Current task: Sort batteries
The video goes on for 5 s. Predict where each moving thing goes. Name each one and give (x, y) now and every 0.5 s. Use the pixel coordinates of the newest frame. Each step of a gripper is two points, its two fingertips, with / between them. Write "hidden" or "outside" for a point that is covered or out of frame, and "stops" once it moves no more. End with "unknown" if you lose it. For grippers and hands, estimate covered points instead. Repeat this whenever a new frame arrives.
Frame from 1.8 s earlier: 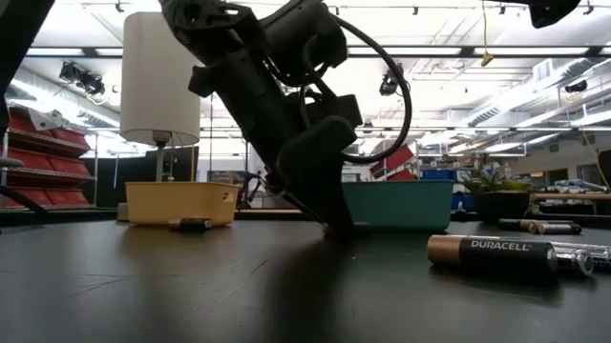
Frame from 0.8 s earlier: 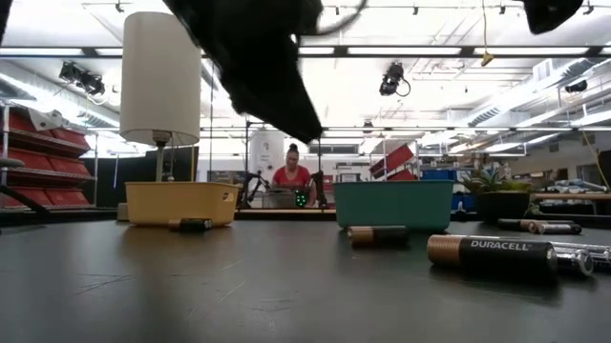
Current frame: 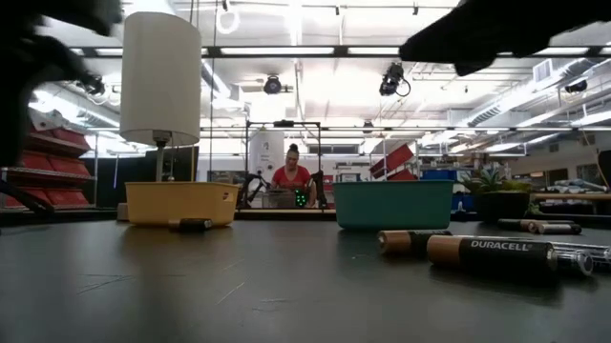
black and copper battery: (415, 243) (411, 242) (402, 239) (384, 237) (367, 234) (350, 231) (338, 229) (328, 227) (319, 225) (310, 224) (304, 223)
black and copper battery: hidden hidden hidden hidden hidden (79, 226) (114, 224) (120, 223) (127, 223) stops
black and copper battery: hidden hidden hidden hidden hidden (126, 223) (150, 223) (154, 223) stops
left gripper: outside outside outside outside outside (59, 225)/(73, 219) (115, 209)/(124, 205) (150, 219)/(157, 214) (184, 229)/(191, 224) (199, 218)/(207, 210) (191, 228)/(199, 222)
right gripper: (402, 58)/(400, 49) (377, 59)/(375, 50) (378, 55)/(376, 46) (380, 52)/(378, 42) (382, 49)/(379, 38) (382, 43)/(379, 33) (380, 40)/(377, 29) (381, 44)/(378, 34) (382, 49)/(379, 38) (385, 59)/(382, 49) (388, 63)/(385, 54)

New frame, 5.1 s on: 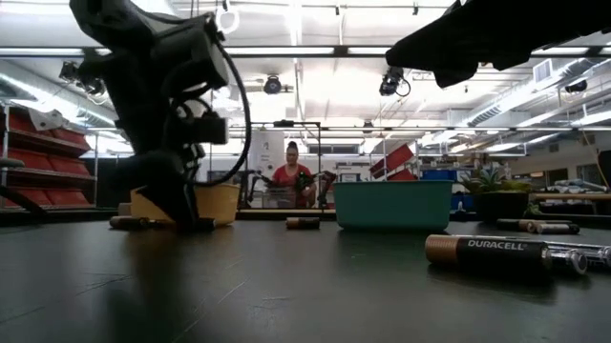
black and copper battery: (303, 223) (298, 222) (293, 221) (289, 220) (286, 219) (283, 219) (281, 218) (280, 218) (280, 218) (285, 213) (284, 181)
black and copper battery: (194, 225) (190, 226) (191, 205) (202, 131) hidden hidden hidden hidden hidden hidden hidden
black and copper battery: (158, 223) (153, 223) (149, 223) stops
left gripper: (189, 232)/(197, 226) (182, 232)/(190, 227) (183, 208)/(189, 204) (194, 146)/(200, 144) (199, 185)/(205, 183) (251, 158)/(255, 155) (290, 162)/(294, 159) (291, 200)/(294, 196) (280, 217)/(282, 213) (280, 216)/(283, 212) (279, 183)/(283, 179)
right gripper: (389, 64)/(386, 54) (389, 63)/(386, 52) (394, 51)/(391, 41) (394, 51)/(391, 41) (374, 73)/(372, 65) (366, 67)/(364, 61) (360, 71)/(358, 66) (359, 75)/(357, 70) (358, 67)/(356, 62) (359, 63)/(357, 58) (363, 74)/(361, 69)

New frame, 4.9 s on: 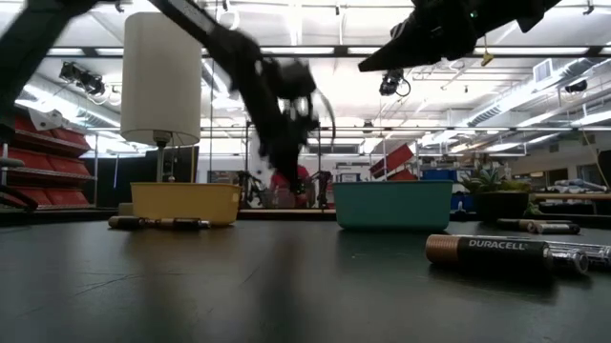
black and copper battery: (298, 191) (229, 141) hidden hidden hidden hidden hidden hidden hidden hidden hidden
black and copper battery: (516, 225) (516, 225) (516, 225) (516, 225) (516, 225) (514, 224) (509, 221) (504, 218) (437, 168) (329, 85) (262, 35)
left gripper: (294, 192)/(298, 189) (218, 144)/(221, 140) (226, 137)/(230, 133) (237, 129)/(241, 125) (256, 116)/(260, 111) (262, 109)/(266, 103) (248, 111)/(253, 104) (235, 113)/(240, 105) (237, 100)/(241, 90) (249, 78)/(252, 64) (257, 62)/(258, 48)
right gripper: (361, 71)/(359, 66) (369, 87)/(368, 81) (399, 89)/(397, 85) (433, 102)/(430, 99) (482, 158)/(477, 155) (510, 195)/(503, 193) (504, 207)/(497, 204) (499, 219)/(492, 215) (432, 170)/(427, 165) (324, 80)/(322, 74) (255, 27)/(255, 19)

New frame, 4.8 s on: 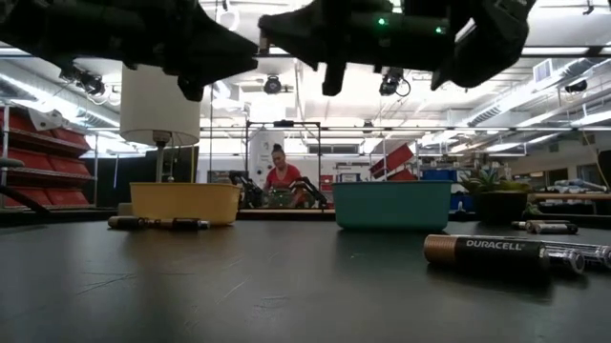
black and copper battery: (264, 35) (259, 36) (246, 36) (205, 43) (175, 139) hidden hidden (104, 220) (98, 219) (106, 219) hidden
left gripper: (257, 65)/(258, 49) (258, 58)/(259, 46) (253, 53)/(253, 44) (217, 60)/(218, 52) (181, 133)/(191, 126) (177, 131)/(188, 123) (153, 139)/(163, 133) (118, 160)/(133, 157) (106, 173)/(123, 168) (99, 194)/(120, 189) (98, 207)/(124, 203)
right gripper: (260, 27)/(260, 19) (249, 27)/(249, 20) (251, 26)/(252, 18) (306, 19)/(305, 11) (334, 12)/(331, 4) (340, 20)/(333, 6) (350, 34)/(339, 18) (358, 48)/(350, 38) (371, 56)/(367, 49) (384, 38)/(380, 31) (390, 26)/(386, 18)

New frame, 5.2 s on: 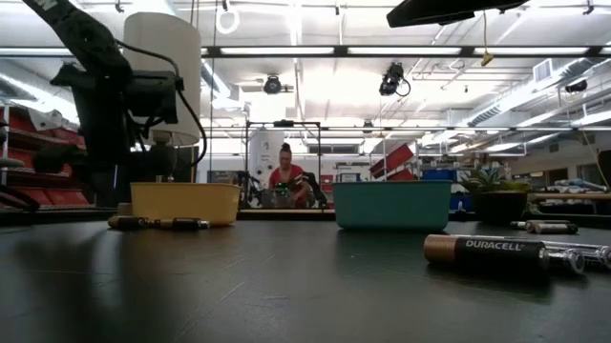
yellow plastic bin: (185, 204) (187, 185) (187, 183) (190, 185) (195, 194) (201, 204) stops
left gripper: (101, 211)/(127, 207) (113, 216)/(136, 213) (115, 216)/(136, 213) (120, 214)/(137, 211) (130, 207)/(142, 205) (139, 201)/(147, 198) (168, 187)/(174, 183) (196, 172)/(201, 169) (230, 152)/(234, 149) (267, 129)/(271, 125) (284, 144)/(288, 140)
right gripper: (391, 26)/(388, 17) (389, 22)/(385, 12) (386, 12)/(383, 5) (384, 7)/(381, 1) (384, 7)/(381, 1) (384, 7)/(381, 1) (368, 35)/(365, 29) (352, 63)/(349, 57) (372, 97)/(368, 91) (417, 134)/(411, 129) (433, 191)/(425, 183)

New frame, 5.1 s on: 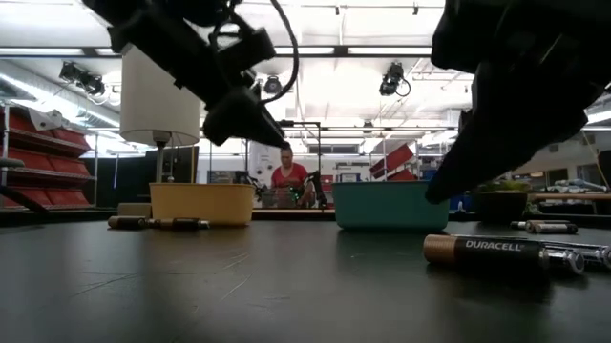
silver battery: (489, 242) (489, 242) (485, 242) (360, 158) hidden hidden hidden hidden hidden hidden hidden
left gripper: (286, 149)/(290, 145) (281, 155)/(284, 151) (283, 153)/(286, 149) (288, 143)/(292, 137) (283, 141)/(287, 135) (256, 119)/(260, 113) (223, 92)/(229, 85) (191, 65)/(198, 58) (194, 85)/(201, 78) (193, 114)/(201, 105) (183, 135)/(192, 128)
right gripper: (435, 203)/(427, 195) (477, 250)/(460, 240) (470, 249)/(459, 242) (352, 160)/(346, 154) (361, 170)/(356, 165) (420, 172)/(414, 168) (490, 172)/(484, 169) (561, 172)/(555, 170) (536, 180)/(529, 177) (514, 197)/(506, 194) (538, 227)/(527, 224)

